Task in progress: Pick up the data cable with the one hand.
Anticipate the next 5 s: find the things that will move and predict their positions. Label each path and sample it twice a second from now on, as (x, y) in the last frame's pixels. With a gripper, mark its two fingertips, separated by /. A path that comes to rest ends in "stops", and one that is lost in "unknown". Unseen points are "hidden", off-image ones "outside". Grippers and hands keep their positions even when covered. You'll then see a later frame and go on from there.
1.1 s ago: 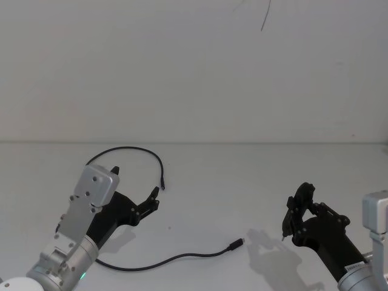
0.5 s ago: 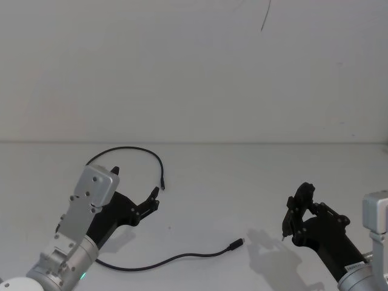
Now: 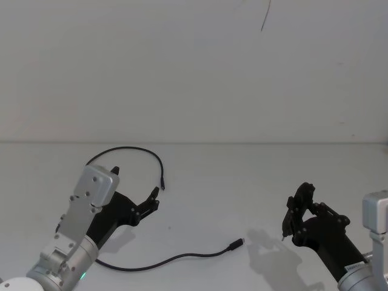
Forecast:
robot's left gripper: (120, 167)/(158, 188) (123, 168)/(160, 190) (137, 181)/(170, 209) (143, 192)/(167, 224) (154, 197)/(174, 230) (168, 212)/(186, 246) (173, 220)/(190, 254) (175, 225)/(192, 259) (179, 233)/(189, 253) (181, 241)/(183, 246) (181, 242)/(182, 244)

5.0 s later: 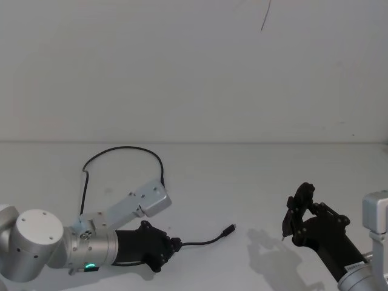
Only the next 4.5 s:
black data cable: (133, 207) (134, 207) (132, 203) (130, 199) stops
black electric screwdriver: (297, 208) (296, 202) (293, 187) (290, 177) (283, 173) (274, 170) (267, 167) (265, 168) stops
robot's left gripper: (181, 242)/(182, 244) (182, 242)/(183, 244) (177, 231)/(178, 234) (169, 222)/(170, 225) (167, 220)/(167, 222) stops
robot's right gripper: (292, 202)/(303, 199) (292, 197)/(303, 195) (289, 180)/(300, 177) (286, 169)/(297, 166) (279, 166)/(290, 163) (268, 163)/(278, 160) (262, 159)/(272, 157) (261, 161)/(271, 159) stops

